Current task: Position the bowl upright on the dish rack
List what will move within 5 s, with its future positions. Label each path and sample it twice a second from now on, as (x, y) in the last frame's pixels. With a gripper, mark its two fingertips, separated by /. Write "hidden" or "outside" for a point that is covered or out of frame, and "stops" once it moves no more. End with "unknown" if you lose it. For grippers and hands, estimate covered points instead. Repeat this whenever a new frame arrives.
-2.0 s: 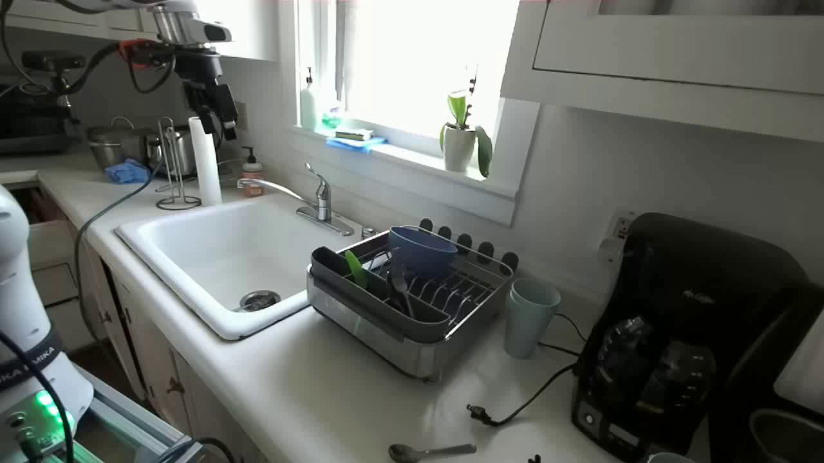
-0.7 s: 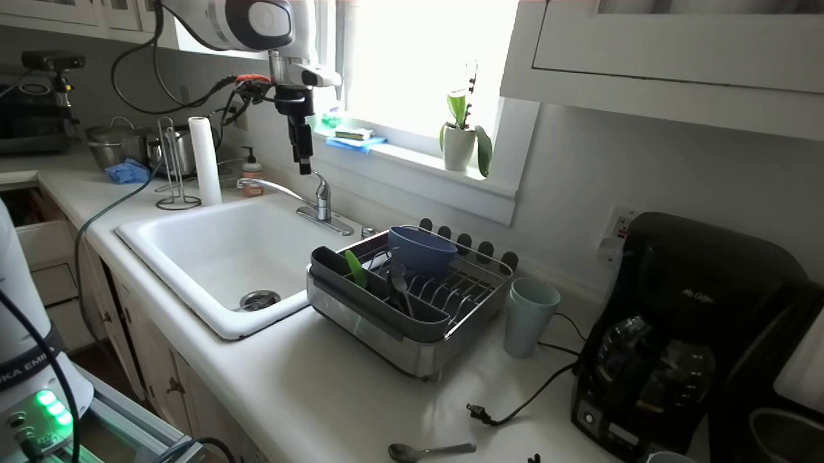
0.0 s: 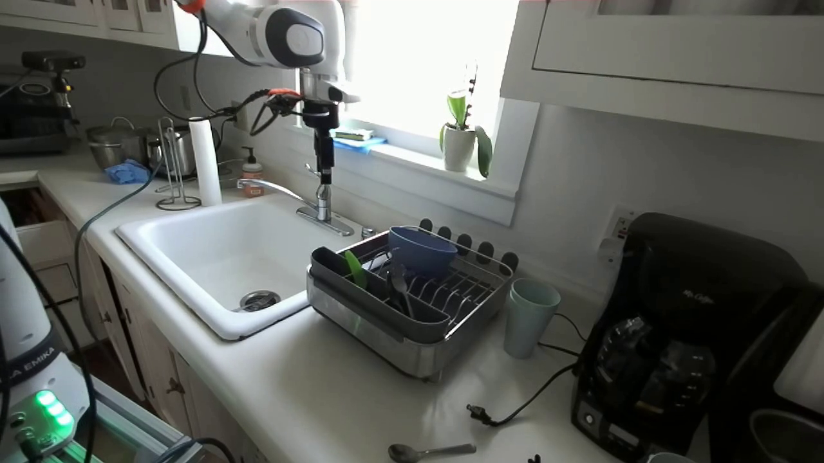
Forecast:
blue bowl: (422, 252) (422, 252) (422, 252) (422, 252) (422, 252) (423, 253) (426, 254) (425, 247) (411, 230) (391, 225) (384, 229)
gripper: (326, 183)/(323, 172) (366, 194)/(350, 184) (380, 198)/(361, 189) (394, 204)/(369, 196) (415, 220)/(384, 214) (409, 235)/(388, 229) (398, 240)/(394, 239) (399, 231)/(398, 230) (389, 207)/(387, 206) (376, 198)/(375, 197) (376, 201)/(376, 200)

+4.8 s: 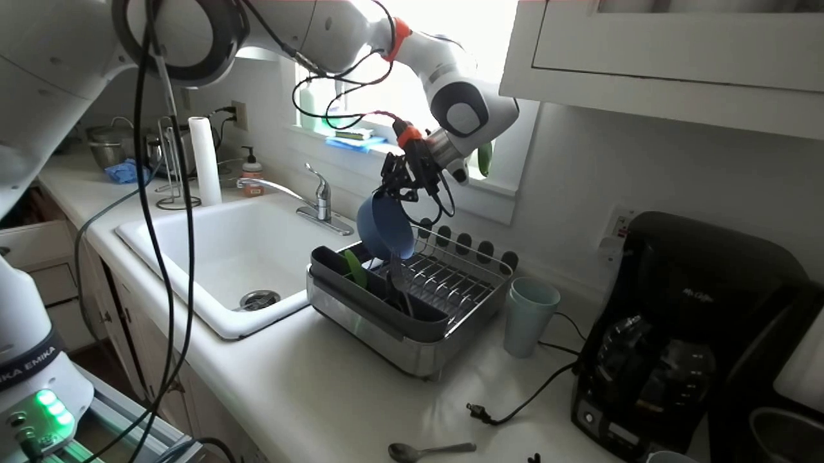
blue bowl: (385, 228) (383, 230) (382, 229) (383, 228) (385, 226) (385, 224) (388, 226) (408, 245) stops
gripper: (375, 200)/(374, 199) (377, 201)/(377, 199) (380, 199)/(379, 197) (382, 198)/(381, 196) (383, 195)/(383, 193) (384, 194)/(384, 192) (384, 196)/(384, 191) (388, 214)/(388, 190) (397, 227)/(395, 191) (422, 229)/(411, 196) (443, 259)/(428, 229)

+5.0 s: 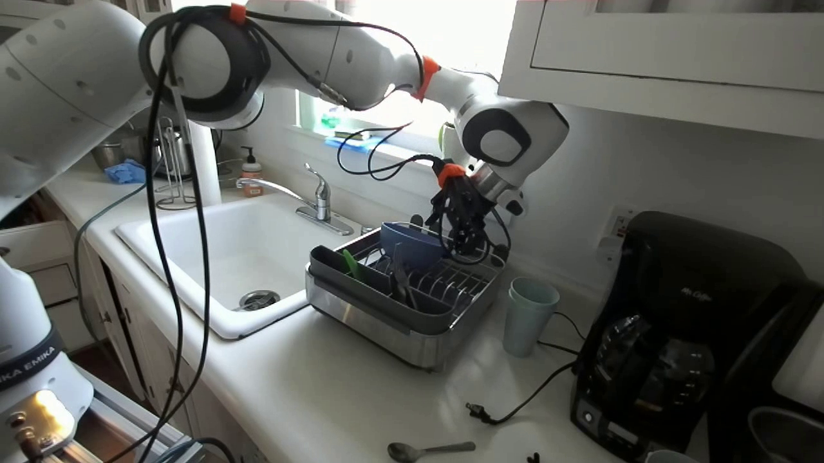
blue bowl: (412, 248) (412, 248) (412, 248) (410, 246) (409, 241) (406, 227) (402, 216) (416, 209) (431, 208) (427, 213) (420, 215)
gripper: (443, 259)/(428, 229) (442, 266)/(425, 238) (432, 256)/(419, 240) (425, 249)/(417, 245) (429, 238)/(427, 238) (433, 218)/(432, 218) (429, 199)/(427, 200) (445, 190)/(443, 191) (458, 177)/(456, 178) (440, 180)/(439, 181) (429, 183)/(428, 185)

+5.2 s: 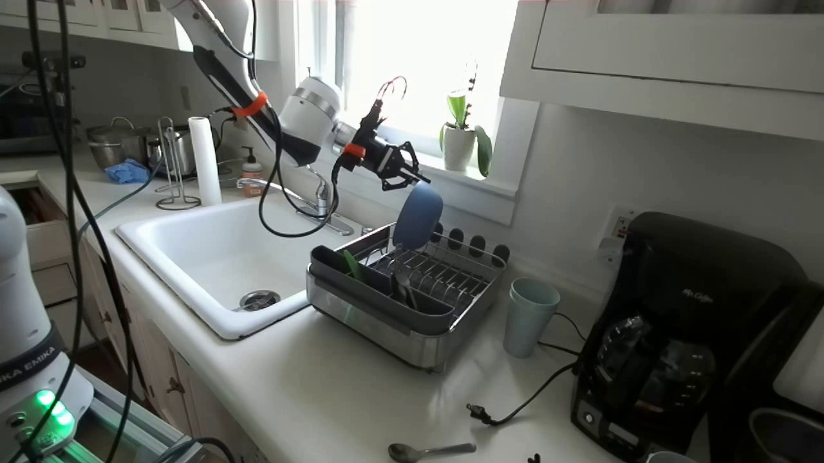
gripper: (428, 182)/(427, 184) (422, 183)/(422, 185) (419, 183)/(419, 185) (413, 188)/(413, 190) (411, 191)/(410, 193) (408, 192)/(408, 194) (406, 189)/(403, 205) (405, 180)/(396, 213) (407, 177)/(394, 211) (409, 175)/(387, 204) (414, 172)/(385, 190)

